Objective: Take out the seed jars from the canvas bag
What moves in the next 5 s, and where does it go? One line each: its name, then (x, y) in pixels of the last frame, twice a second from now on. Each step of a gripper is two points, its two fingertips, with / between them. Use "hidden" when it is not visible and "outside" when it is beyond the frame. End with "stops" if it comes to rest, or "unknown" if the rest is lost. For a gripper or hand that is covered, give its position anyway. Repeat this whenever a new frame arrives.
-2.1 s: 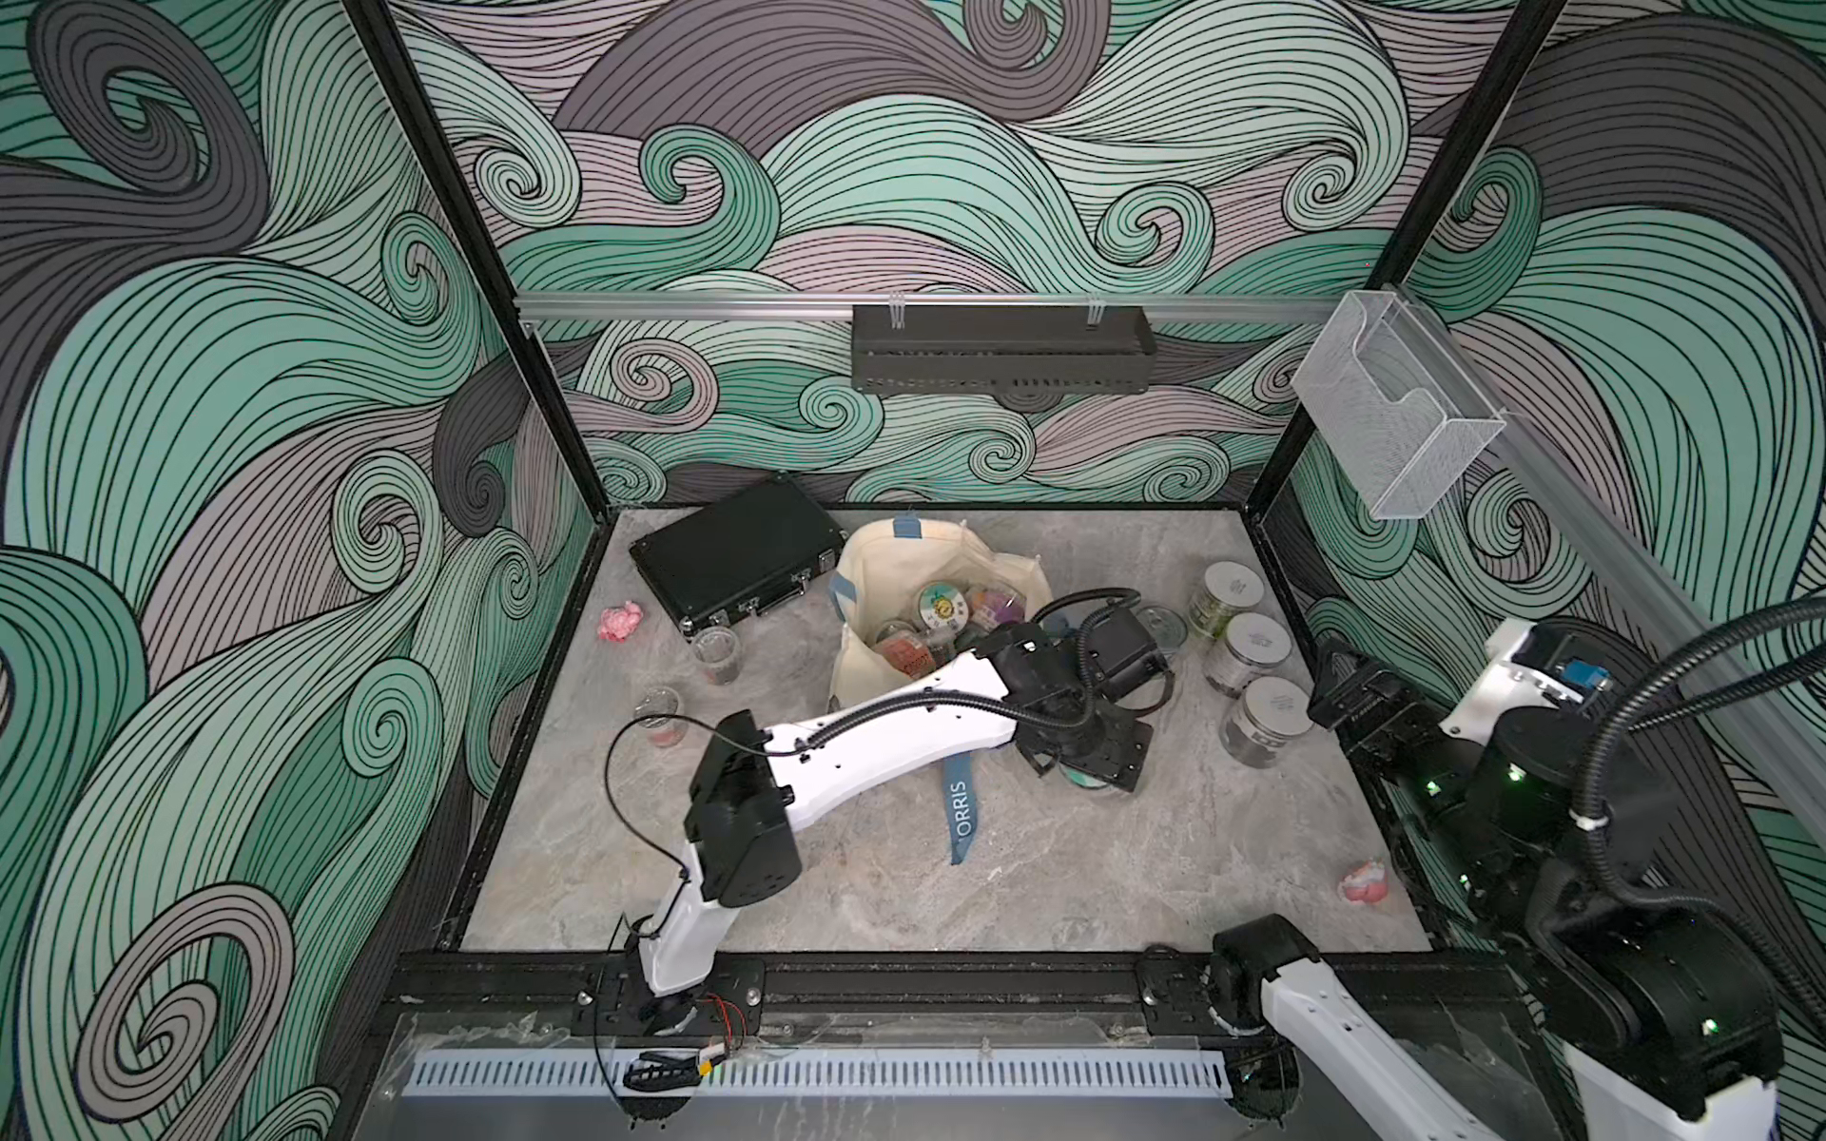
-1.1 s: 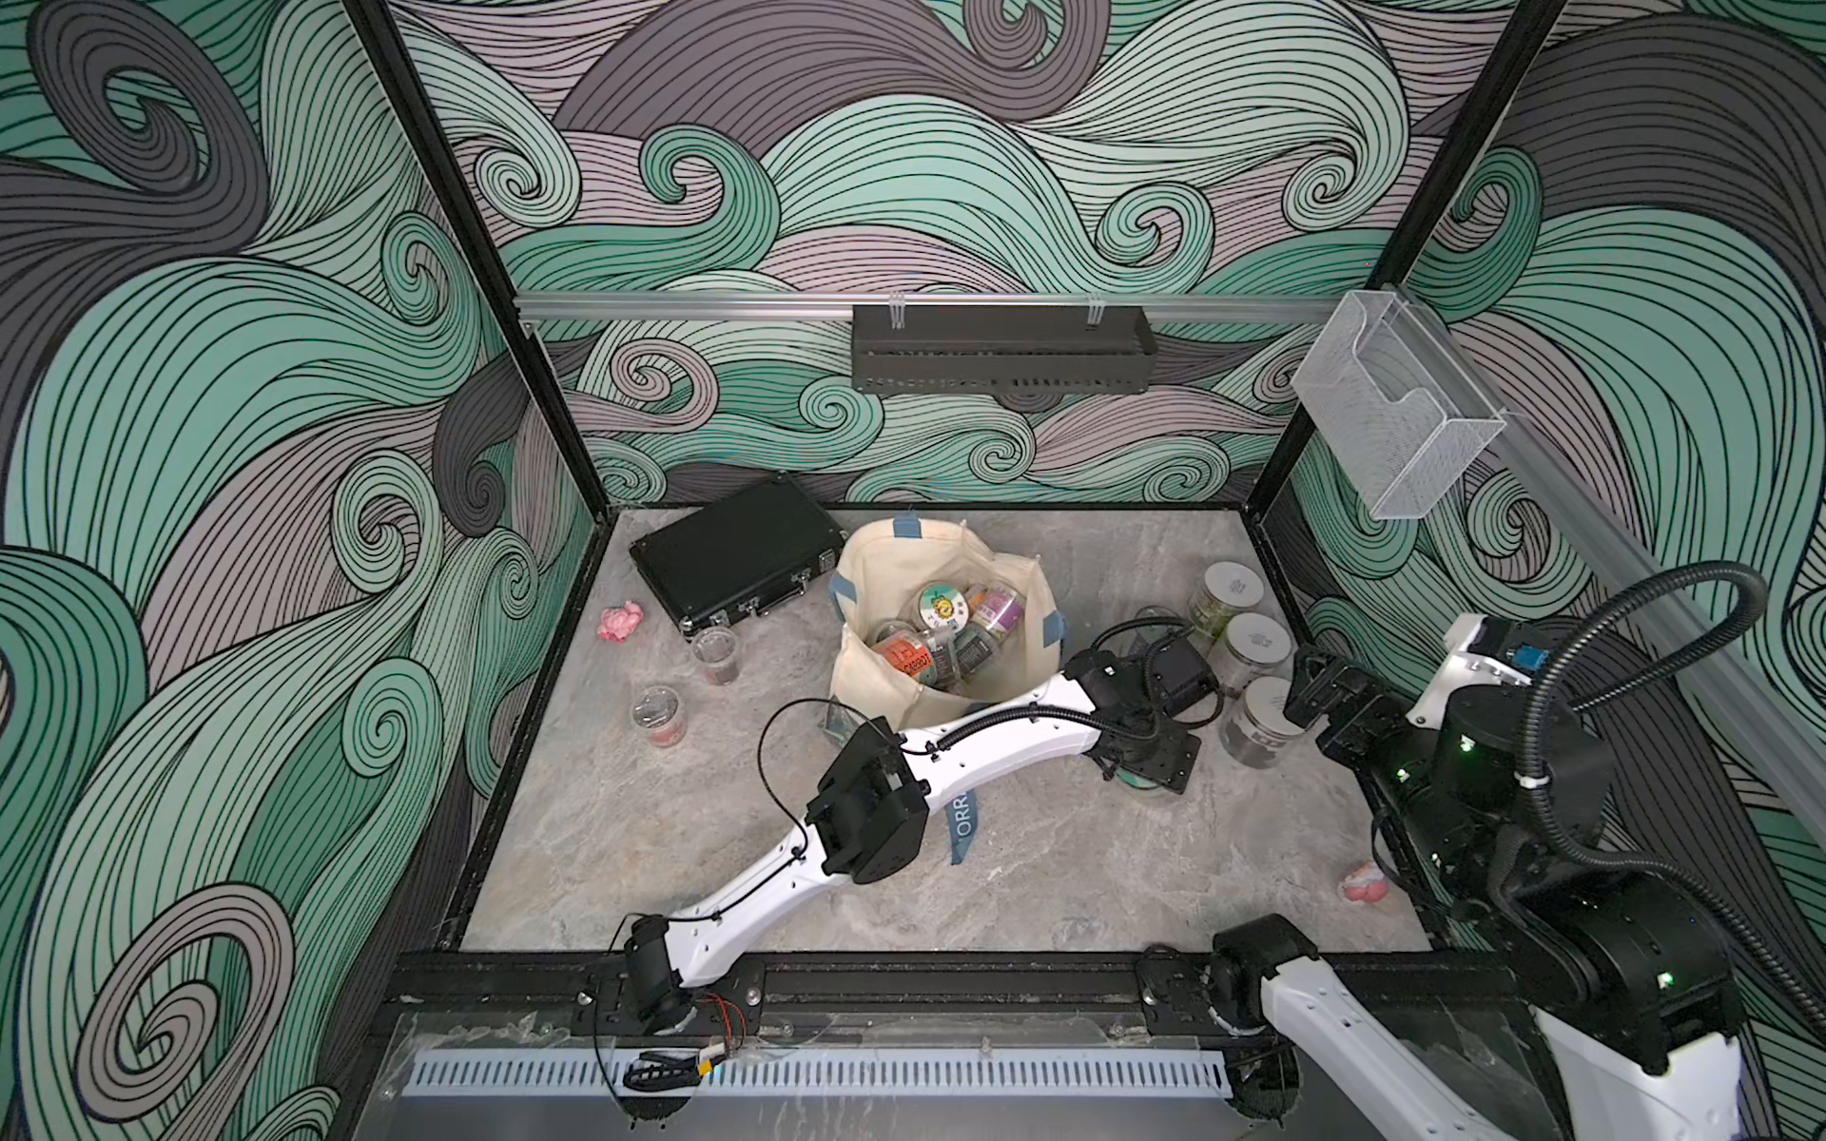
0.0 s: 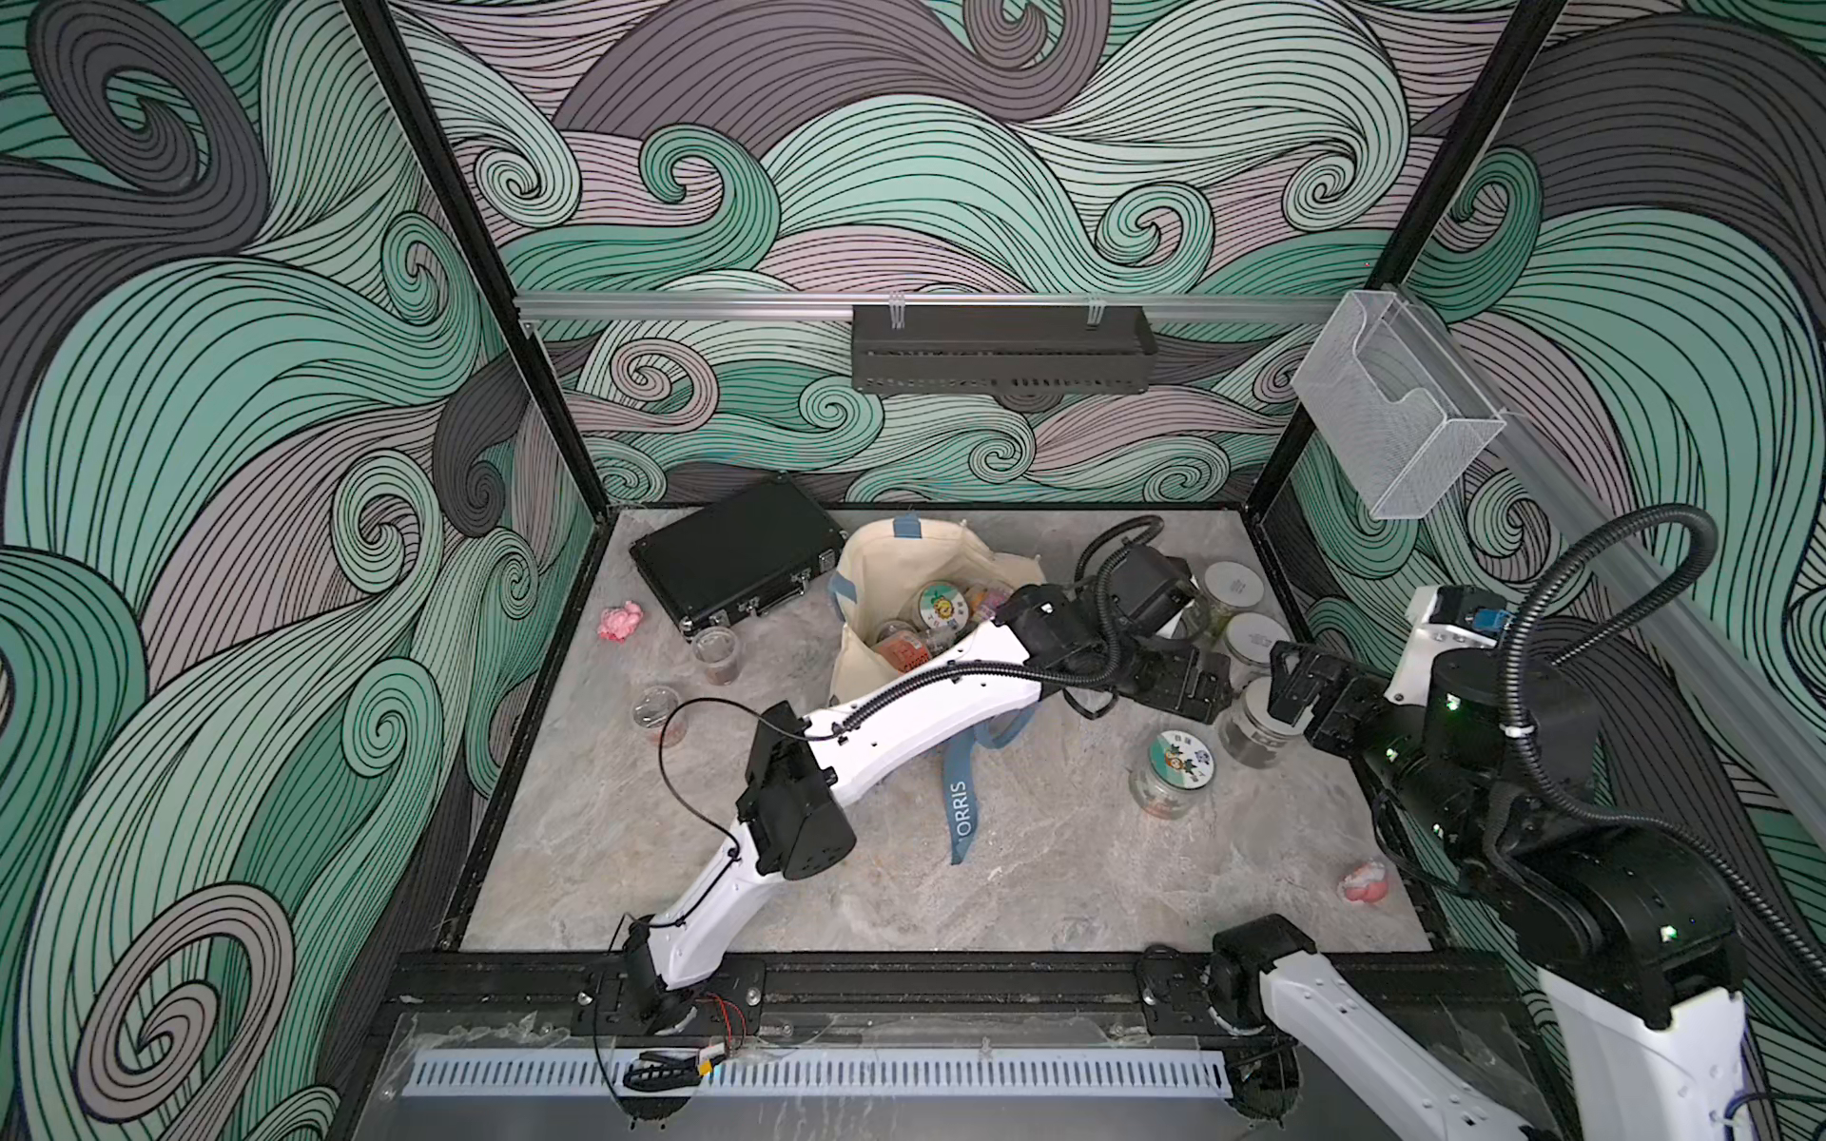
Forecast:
large seed jar with green floral lid: (1170, 770) (1170, 770) (1167, 773) (1197, 785) (1226, 797) (1249, 805) (1261, 807) stops
small clear seed jar with teal label: hidden (967, 648) (967, 648) (967, 648) (967, 648) (967, 648) (967, 648) (971, 657) (977, 672) (983, 687) (985, 690)
seed jar with orange-red label: (904, 653) (904, 653) (904, 653) (904, 653) (904, 653) (904, 653) (904, 653) (911, 660) (922, 671) (934, 682) (936, 685)
robot's left gripper: (1142, 675)/(1227, 697) (1026, 608)/(1107, 639) (815, 575)/(892, 601) (795, 560)/(873, 574) (800, 565)/(876, 575) (805, 565)/(880, 576) (808, 562)/(880, 569) (844, 593)/(893, 594) (892, 600)/(908, 601) (939, 632)/(947, 636) (935, 629)/(943, 633)
robot's right gripper: (1276, 646)/(1377, 682) (1187, 721)/(1262, 742) (1114, 750)/(1156, 758) (1090, 737)/(1123, 742) (1139, 745)/(1172, 756) (1203, 753)/(1237, 773) (1126, 663)/(1166, 683) (971, 659)/(1007, 661) (946, 733)/(982, 729) (986, 686)/(1031, 686) (989, 672)/(1035, 677)

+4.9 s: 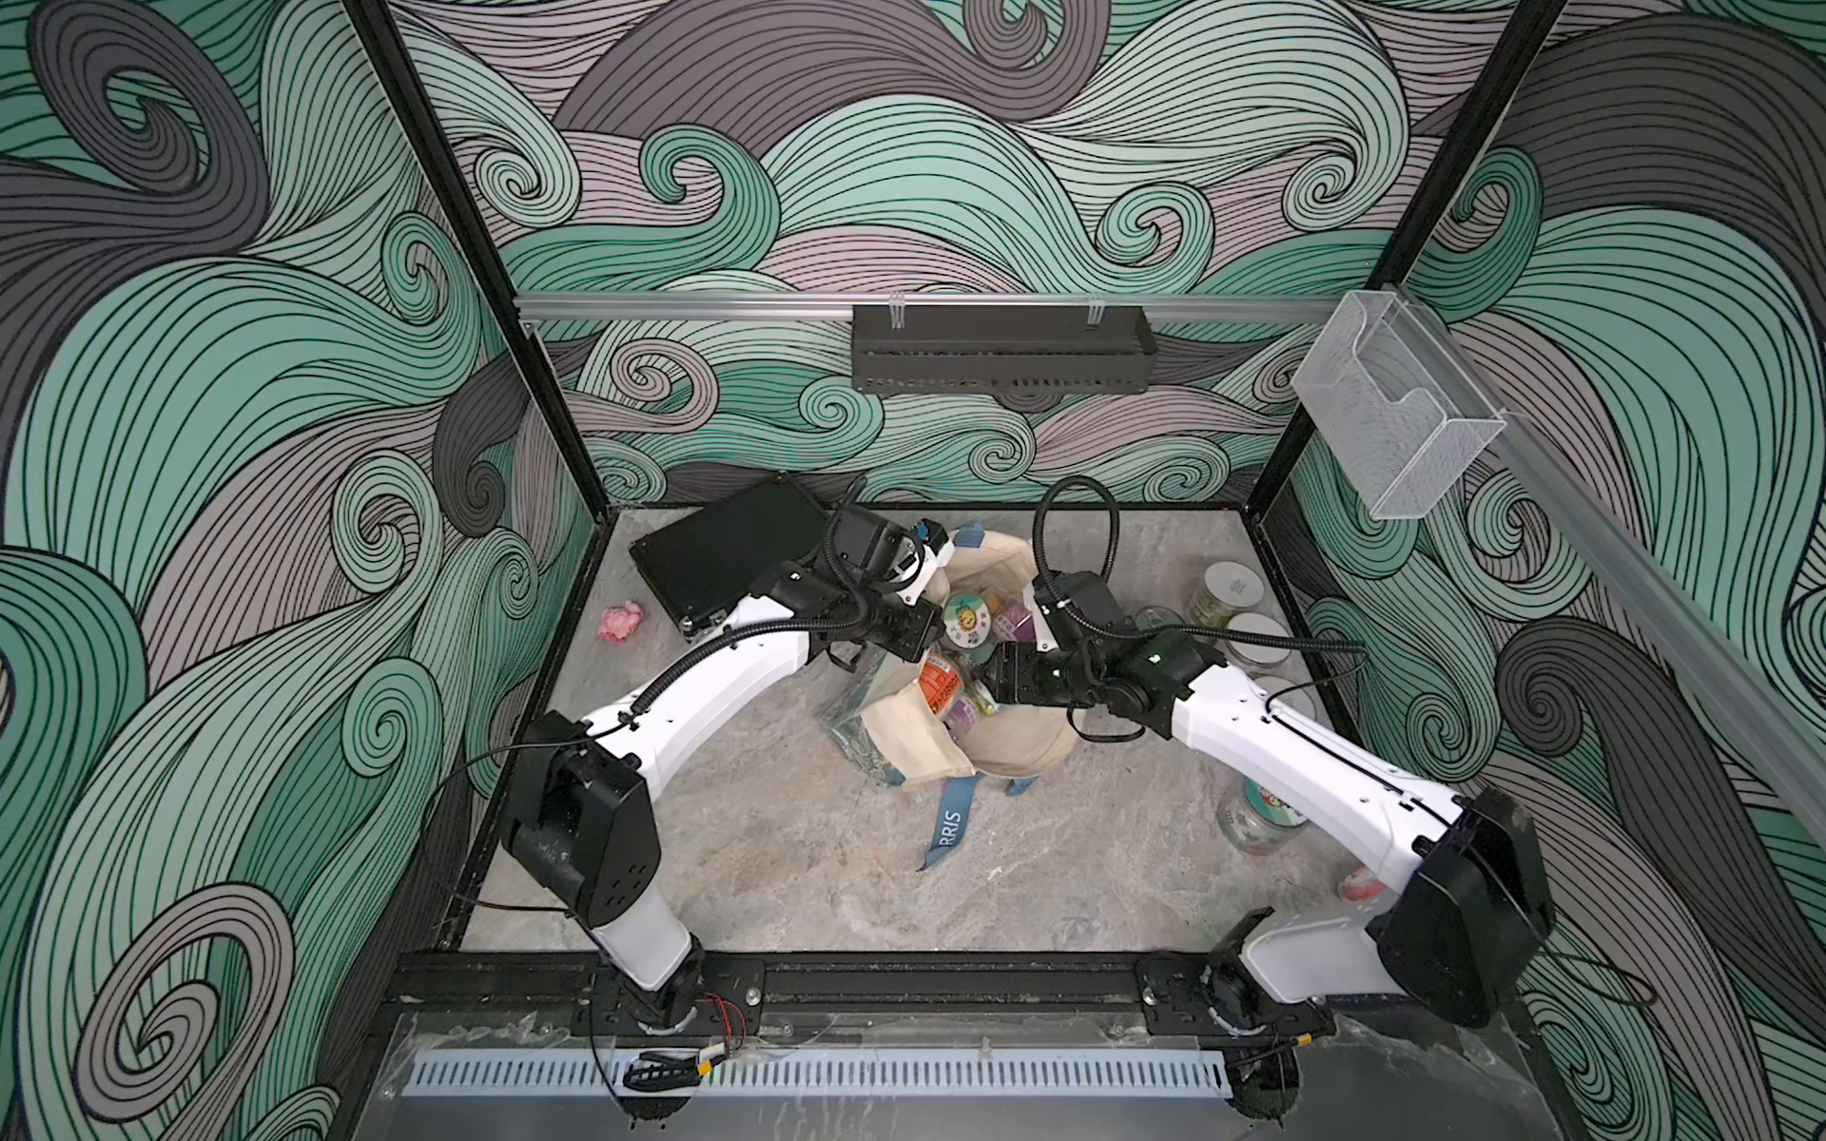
small clear seed jar with teal label: (984, 690) (987, 690) (996, 696) (990, 693) (990, 682) (999, 642) hidden hidden (1158, 710) hidden hidden
robot's left gripper: (935, 629)/(943, 633) (935, 629)/(943, 633) (935, 629)/(943, 633) (936, 629)/(943, 633) (930, 625)/(938, 629) (913, 613)/(920, 616) stops
robot's right gripper: (984, 673)/(1032, 677) (999, 672)/(1046, 693) (1001, 677)/(1050, 716) (988, 665)/(1033, 707) (992, 653)/(1025, 683) (997, 605)/(1035, 626) (1086, 616)/(1130, 631) (1151, 677)/(1196, 702) (1162, 684)/(1203, 712) stops

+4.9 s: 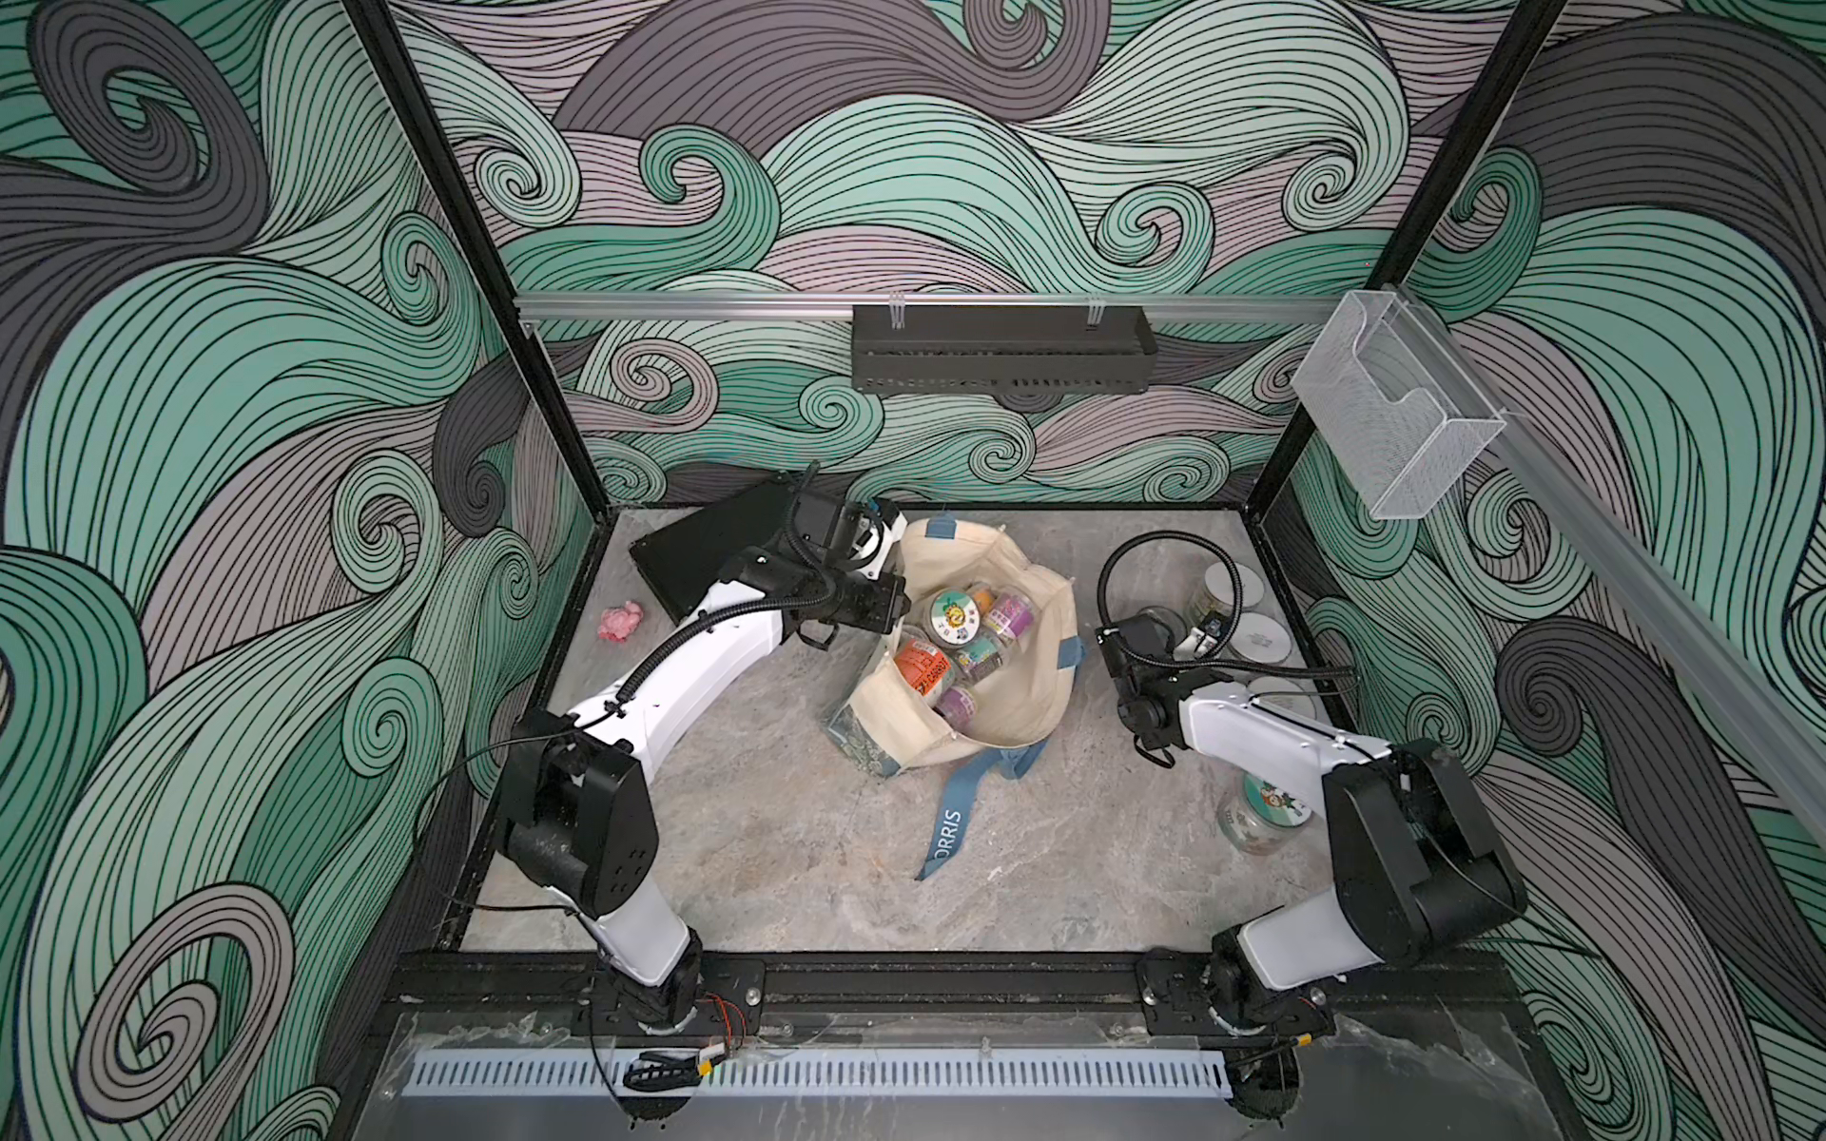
robot's left gripper: (902, 607)/(909, 608) (902, 607)/(909, 608) (903, 607)/(910, 609) (905, 608)/(912, 609) (919, 616)/(925, 618) (937, 632)/(943, 636) stops
robot's right gripper: (1166, 671)/(1210, 700) (1173, 681)/(1217, 713) (1163, 673)/(1224, 715) (1128, 624)/(1196, 661) (1002, 642)/(1053, 646) (949, 662)/(1002, 670) (907, 675)/(962, 685) (905, 667)/(959, 679) (947, 648)/(996, 662) (925, 657)/(983, 673) (917, 664)/(975, 682)

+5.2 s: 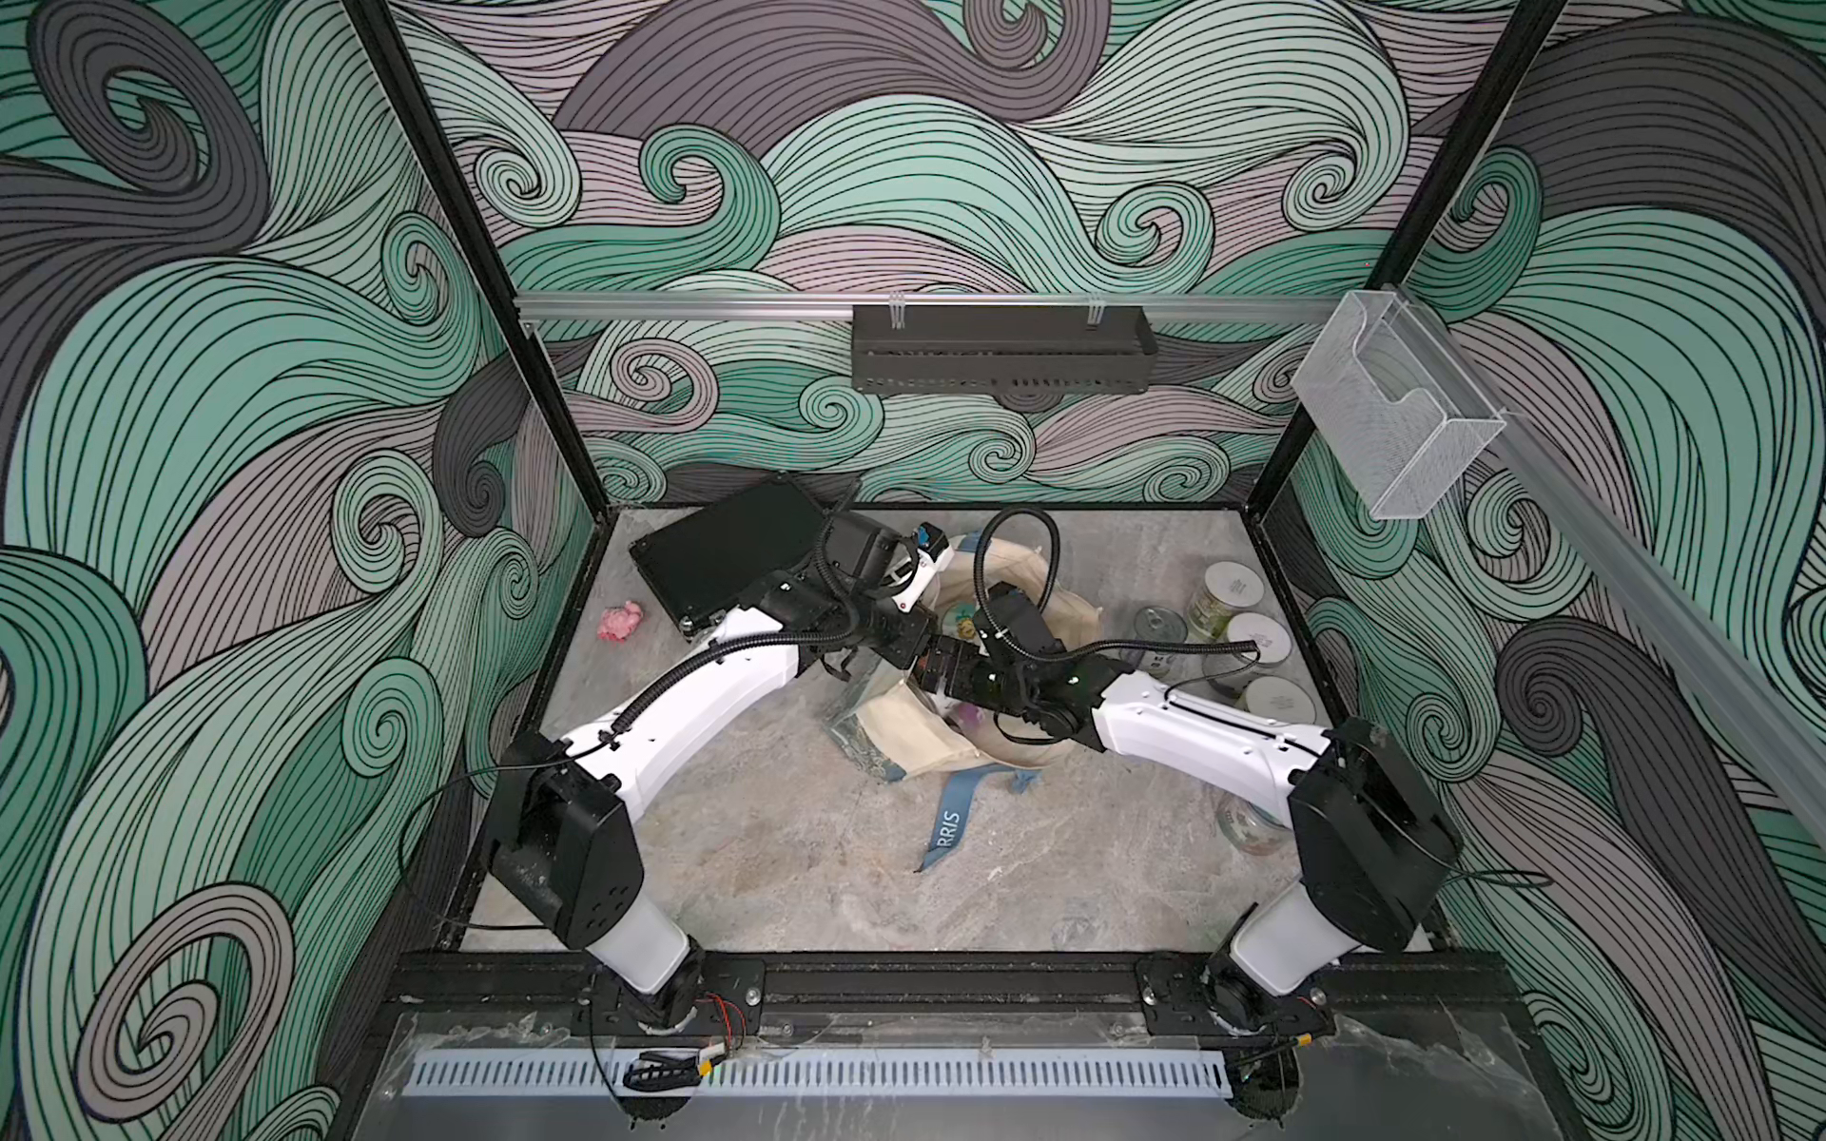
robot's right gripper: (916, 661)/(975, 679) (935, 646)/(985, 669) (932, 643)/(980, 671) (923, 645)/(963, 687) (928, 638)/(949, 677) (957, 620)/(973, 656) (958, 629)/(995, 671) (947, 626)/(991, 665) (936, 609)/(979, 654) (938, 614)/(973, 648) (959, 605)/(1002, 636)

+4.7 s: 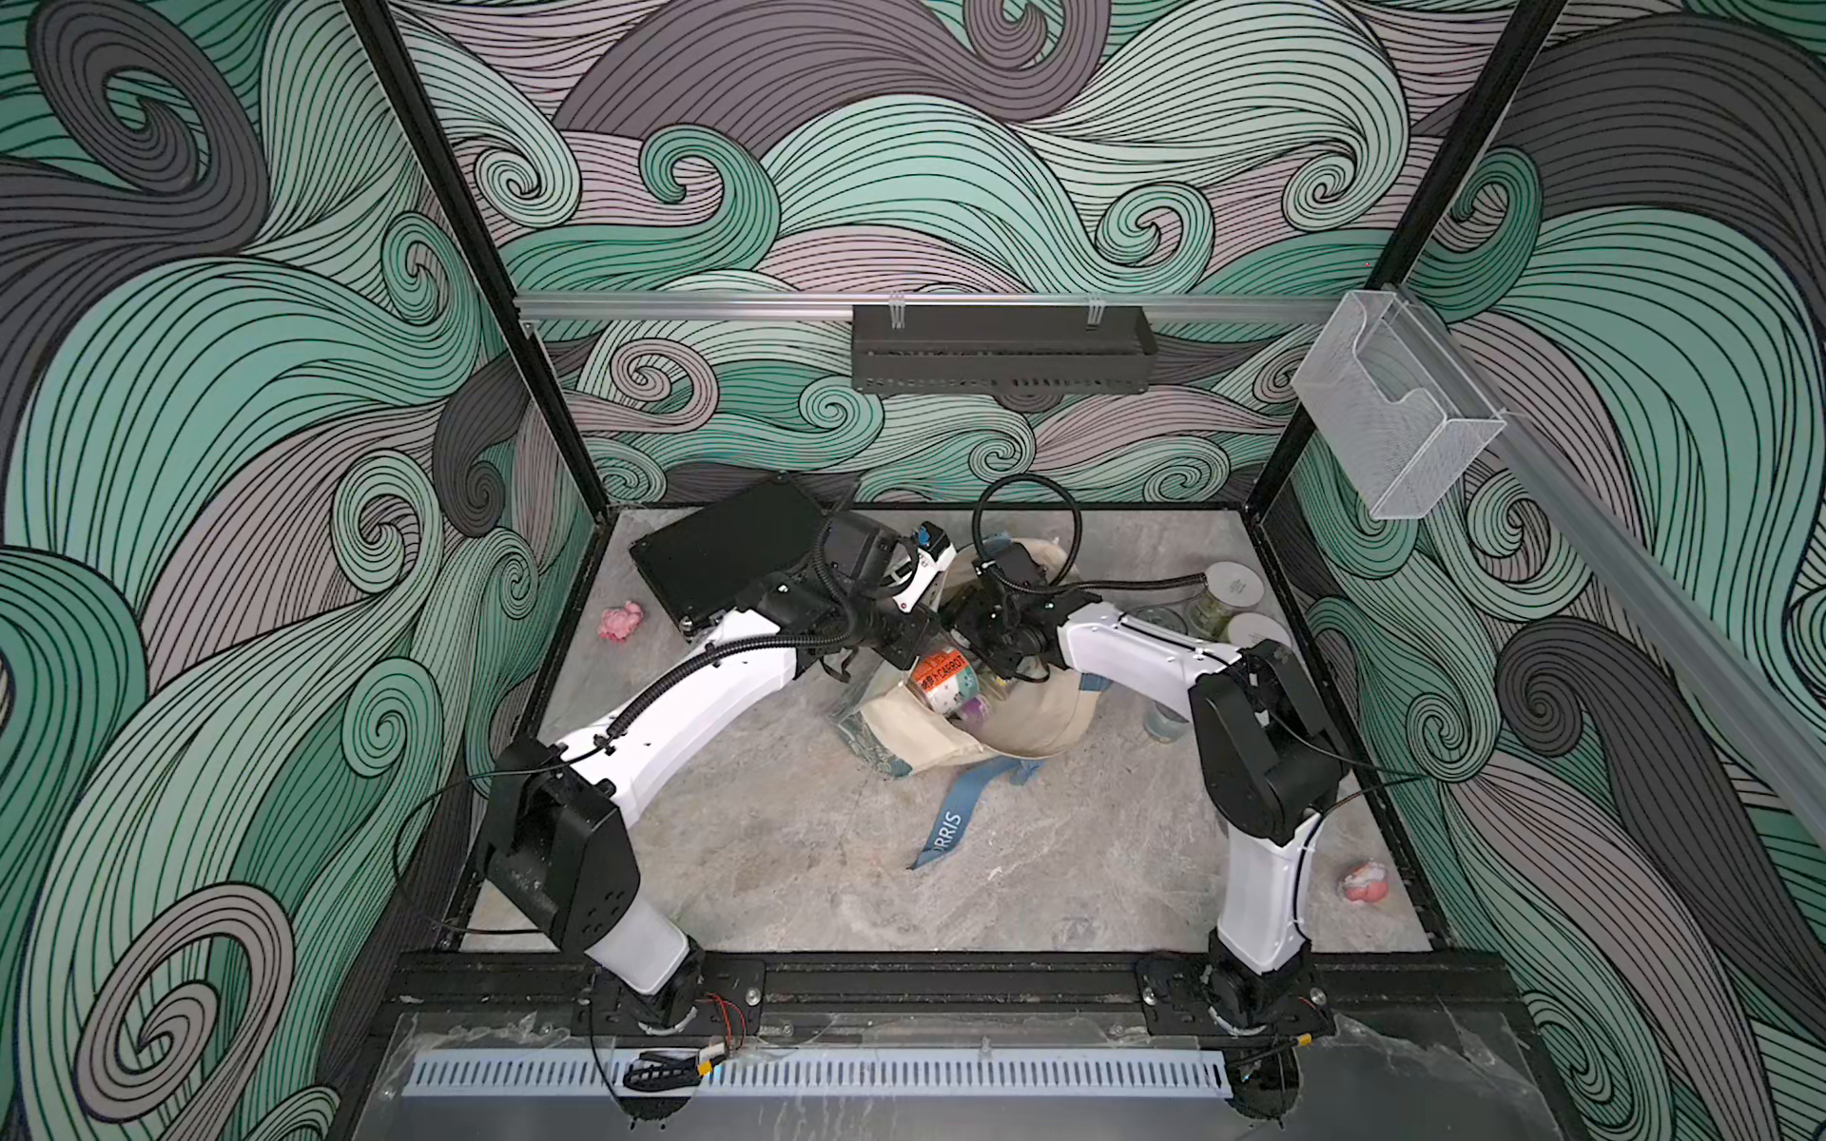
large seed jar with sunflower lid: (967, 613) (987, 605) (1071, 654) (1154, 710) (1172, 764) stops
robot's left gripper: (930, 626)/(936, 630) (928, 621)/(934, 625) (907, 609)/(914, 612) (894, 601)/(900, 604) (894, 602)/(900, 604) (901, 604)/(907, 607) (923, 616)/(928, 619) stops
robot's right gripper: (946, 616)/(984, 650) (970, 592)/(1014, 621) (1016, 612)/(1068, 632) (1127, 715)/(1189, 735) (1142, 757)/(1203, 789) (1146, 742)/(1217, 788) (1084, 662)/(1142, 693) (961, 648)/(1013, 677) (943, 644)/(986, 694) (923, 646)/(953, 698) (963, 627)/(986, 674)

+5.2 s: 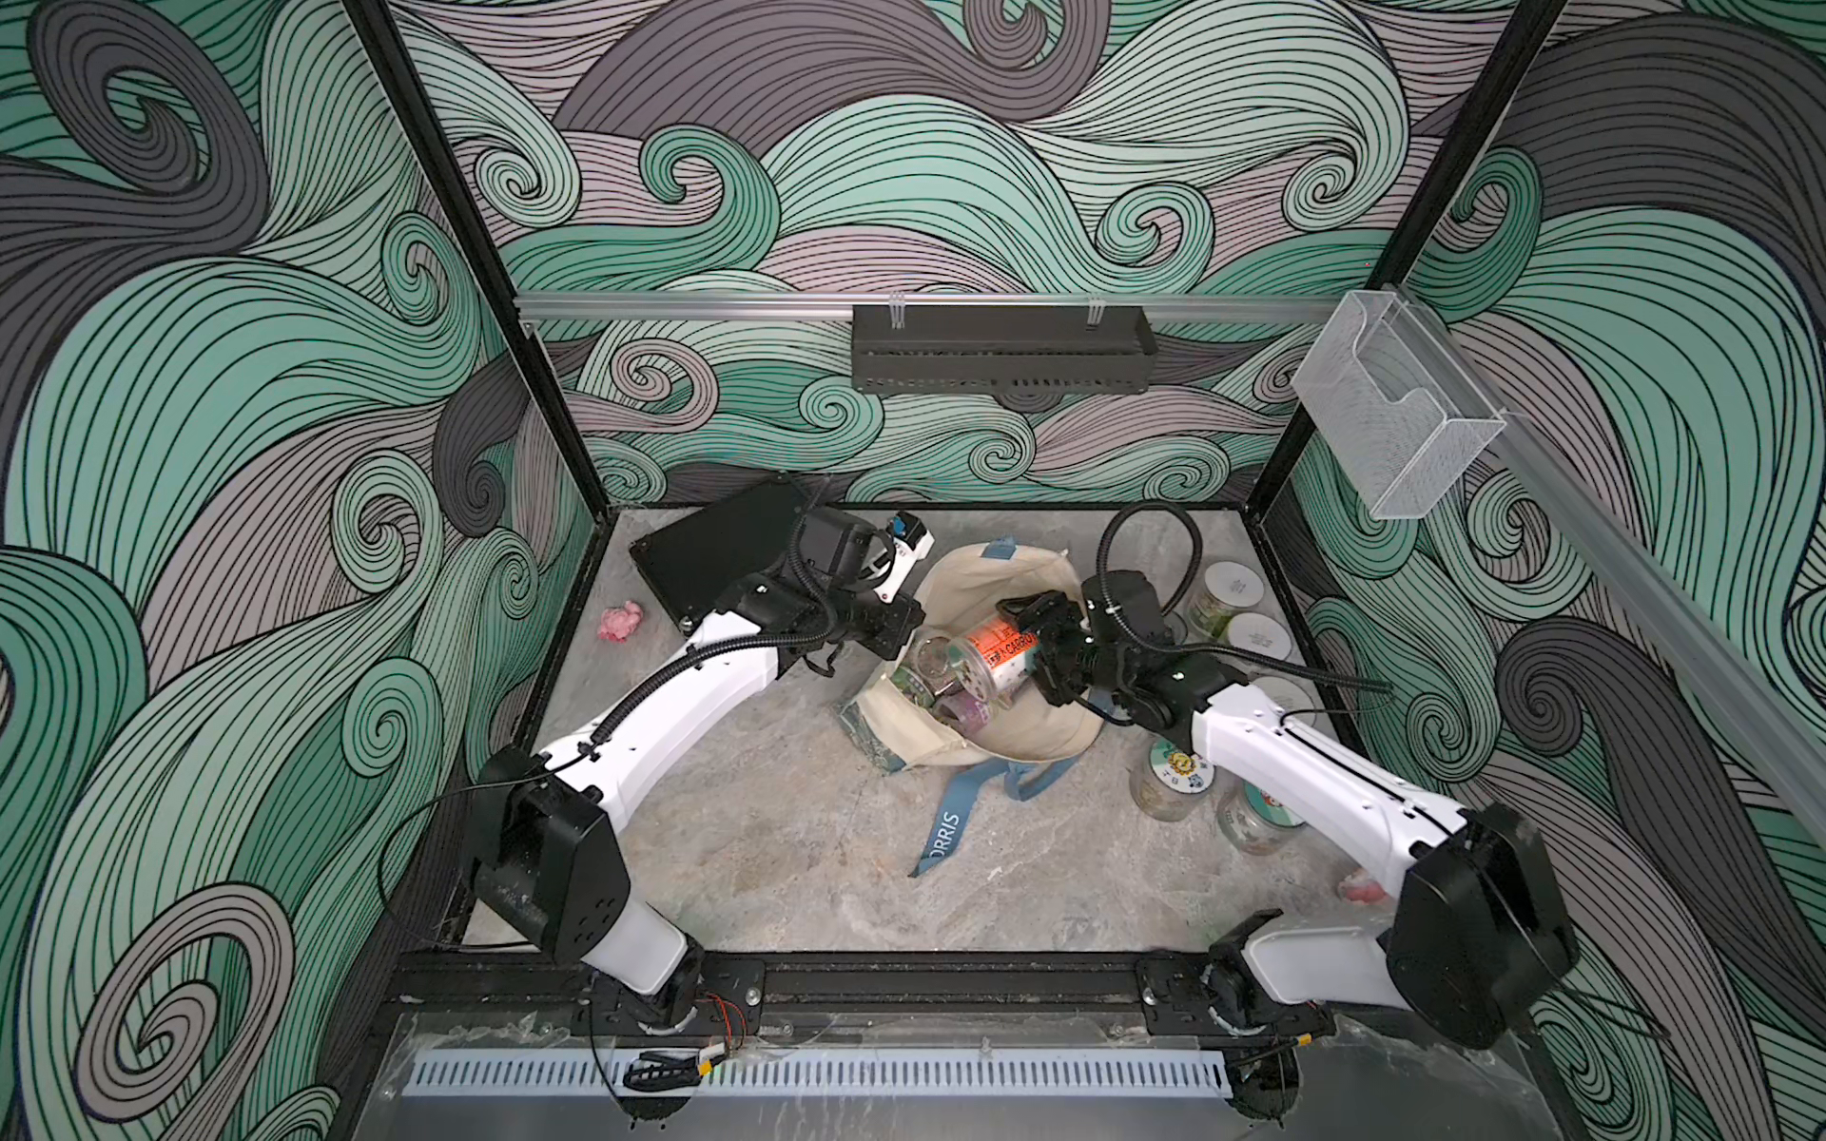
seed jar with orange-red label: (996, 650) (1039, 628) (1022, 628) (1001, 630) (999, 626) (984, 623) (913, 613) (793, 596) (782, 610) (778, 621) (775, 632)
robot's left gripper: (914, 614)/(920, 618) (875, 578)/(937, 601) (907, 591)/(971, 614) (943, 633)/(1011, 656) (956, 640)/(1016, 657) (955, 637)/(1014, 653) (863, 631)/(930, 643) (741, 633)/(810, 633) (753, 621)/(813, 624) (744, 636)/(800, 639) (750, 603)/(820, 600)
robot's right gripper: (1003, 611)/(1023, 660) (1051, 580)/(1060, 633) (1033, 578)/(1036, 632) (1007, 587)/(1011, 642) (1007, 585)/(1006, 643) (1014, 574)/(1010, 646) (1041, 579)/(1045, 647) (1043, 621)/(1075, 671) (1044, 633)/(1084, 676) stops

